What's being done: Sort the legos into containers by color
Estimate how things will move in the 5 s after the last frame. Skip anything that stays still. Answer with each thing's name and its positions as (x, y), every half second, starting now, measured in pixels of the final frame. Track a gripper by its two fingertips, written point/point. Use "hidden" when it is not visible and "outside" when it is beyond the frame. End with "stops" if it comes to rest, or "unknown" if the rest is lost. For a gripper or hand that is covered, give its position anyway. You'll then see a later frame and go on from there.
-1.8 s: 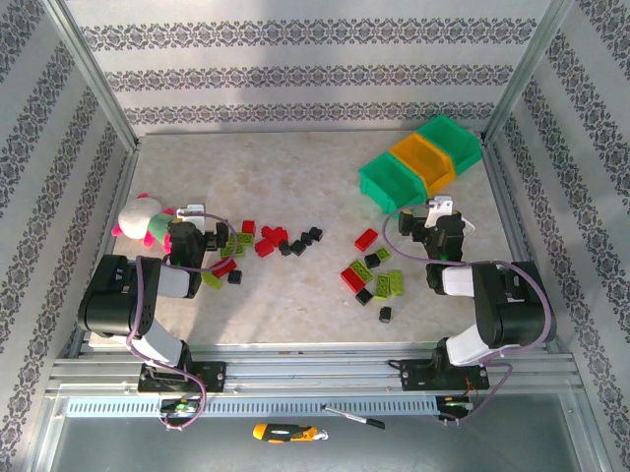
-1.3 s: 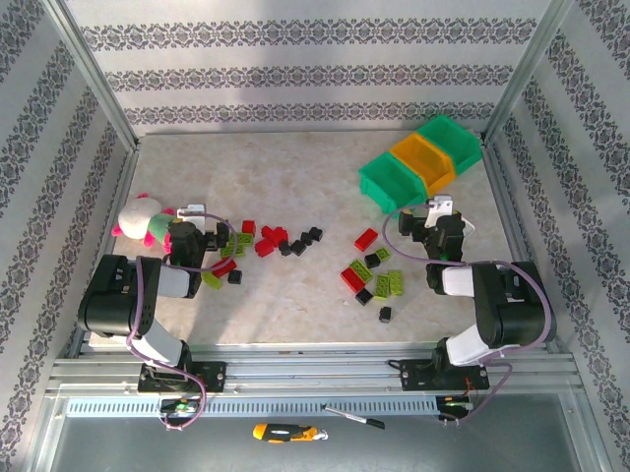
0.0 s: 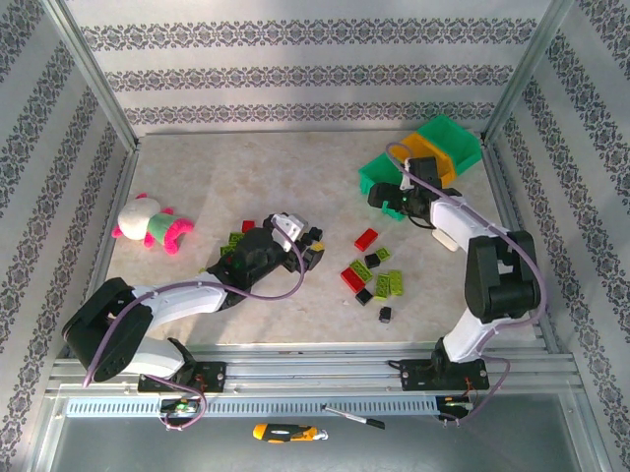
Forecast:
joined green and orange bins: (420, 165) (399, 170) (372, 176) (344, 182) stops
long lime green brick: (396, 282) (396, 282) (396, 282) (396, 282) (396, 282) (396, 282) (396, 282) (397, 281) (401, 274) (395, 200) (387, 177)
robot's left gripper: (292, 221)/(320, 243) (285, 220)/(314, 242) (273, 227)/(304, 246) (263, 233)/(295, 250) (284, 246)/(309, 270) (300, 251)/(320, 279) (302, 251)/(321, 279) (303, 252)/(322, 279) (304, 252)/(323, 279) (305, 250)/(325, 277) (301, 248)/(323, 273)
robot's right gripper: (375, 197)/(404, 204) (350, 198)/(379, 202) (289, 201)/(317, 200) (258, 202)/(286, 198) (336, 197)/(370, 198) (382, 264)/(406, 268) (387, 274)/(407, 278) (388, 276)/(401, 279) (396, 267)/(404, 269) (393, 196)/(401, 198) (383, 169)/(391, 171)

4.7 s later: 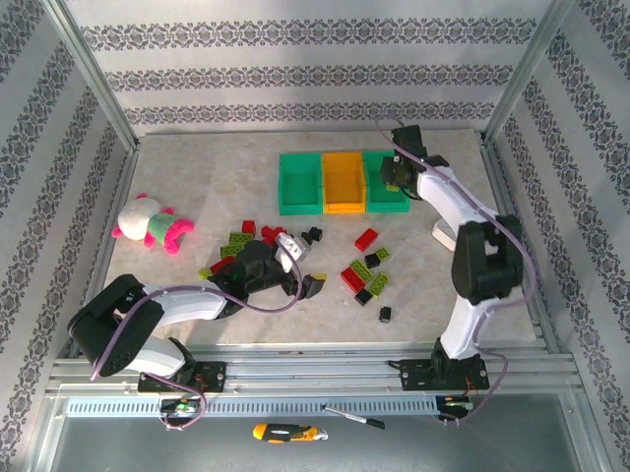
small black brick: (385, 315) (385, 315) (385, 315) (385, 315) (385, 315) hidden hidden hidden (348, 192) (345, 186) (345, 184)
robot's left gripper: (304, 250)/(324, 275) (301, 248)/(323, 273) (301, 247)/(323, 272) (304, 247)/(323, 275) (309, 252)/(324, 283) (309, 251)/(324, 283) (304, 252)/(321, 282) (297, 252)/(316, 281) (295, 248)/(316, 276) (269, 227)/(293, 251) (254, 245)/(268, 257)
robot's right gripper: (390, 173)/(399, 175) (381, 167)/(389, 168) (372, 167)/(397, 171) (363, 219)/(391, 220) (371, 305)/(398, 307) (380, 317)/(390, 319) (371, 254)/(378, 256) (347, 195)/(353, 196) (337, 186)/(358, 188) (351, 210)/(376, 213) (353, 220)/(378, 223)

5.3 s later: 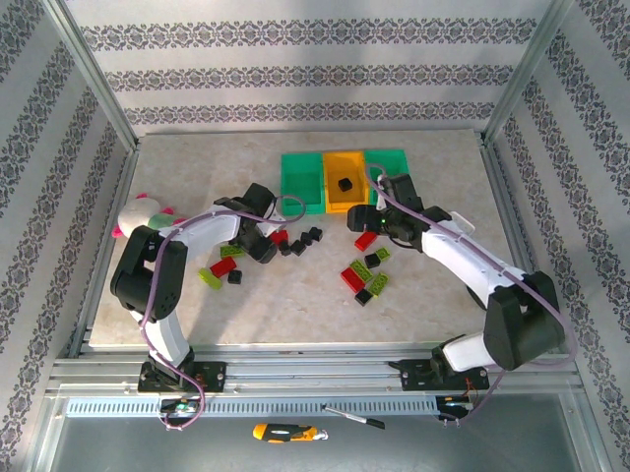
robot's left gripper: (255, 246)/(267, 256) (258, 245)/(265, 251) (264, 217)/(272, 221) (285, 172)/(294, 173) (289, 179)/(301, 180) (285, 179)/(317, 188) (297, 226)/(321, 251) (308, 242)/(327, 271) (307, 242)/(326, 271) (290, 242)/(313, 270) (277, 240)/(303, 266)
robot's right gripper: (353, 218)/(379, 220) (352, 205)/(384, 206) (335, 216)/(366, 208) (337, 218)/(369, 210) (341, 220)/(374, 212) (364, 217)/(399, 218) (360, 233)/(390, 240) (357, 235)/(375, 240) (358, 236)/(369, 240) (331, 212)/(340, 214) (300, 181)/(310, 181)

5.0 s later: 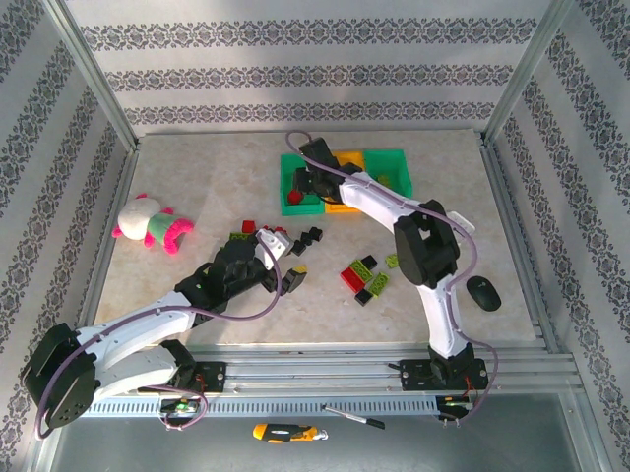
long lime green brick: hidden hidden hidden (210, 278) hidden hidden hidden hidden (382, 179) hidden (380, 180)
robot's left gripper: (277, 240)/(303, 266) (264, 239)/(295, 259) (214, 238)/(249, 235) (192, 275)/(215, 260) (203, 292)/(218, 280) (211, 291)/(217, 286) (254, 232)/(261, 230) (343, 205)/(349, 206) (373, 187)/(379, 188) (374, 183)/(386, 184) (364, 185)/(388, 188)
robot's right gripper: (301, 181)/(310, 181) (291, 172)/(314, 171) (303, 190)/(331, 183) (292, 212)/(319, 197) (291, 215)/(316, 199) (291, 215)/(317, 199) (328, 212)/(358, 197) (368, 214)/(402, 201) (376, 220)/(411, 207) (379, 223)/(414, 210) (382, 230)/(416, 221)

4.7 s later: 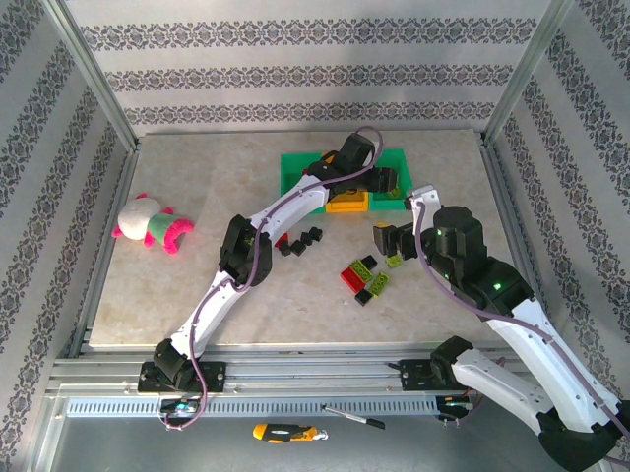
small lime green brick: (393, 261) hidden hidden (392, 261) hidden hidden hidden hidden hidden (379, 193) (379, 193)
robot's left gripper: (372, 179)/(391, 181) (349, 193)/(374, 199) (318, 227)/(342, 248) (325, 239)/(342, 268) (328, 240)/(344, 270) (326, 241)/(343, 270) (322, 239)/(341, 267) (316, 240)/(334, 270) (314, 247)/(331, 278) stops
robot's right gripper: (379, 224)/(414, 211) (387, 239)/(420, 233) (388, 253)/(419, 255) (384, 260)/(406, 262) (386, 259)/(397, 260) (385, 208)/(397, 210) (382, 182)/(396, 185) (378, 195)/(405, 197) (363, 249)/(388, 250) (360, 259)/(384, 259) (367, 262)/(381, 263)

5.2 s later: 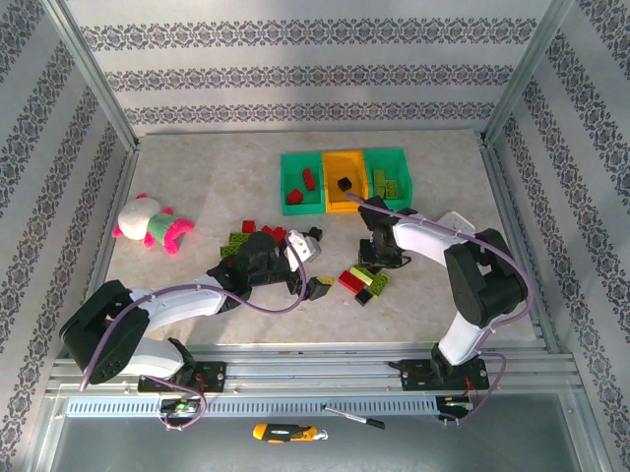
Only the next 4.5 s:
small black brick: (373, 266) (366, 243) (347, 192) (343, 193) (343, 194) (343, 194) (343, 194) (343, 194) hidden (343, 194)
robot's left gripper: (318, 248)/(333, 279) (317, 248)/(332, 280) (310, 246)/(329, 274) (293, 239)/(320, 259) (229, 242)/(264, 239) (212, 270)/(245, 260) (219, 275)/(244, 267) (222, 257)/(244, 250) (270, 202)/(292, 201) (290, 185)/(313, 186)
robot's right gripper: (367, 264)/(380, 265) (361, 243)/(374, 244) (340, 185)/(352, 186) (341, 182)/(365, 181) (327, 232)/(355, 223) (286, 255)/(314, 234) (284, 256)/(310, 233) (293, 246)/(321, 223) (313, 238)/(343, 218) (324, 238)/(356, 220)

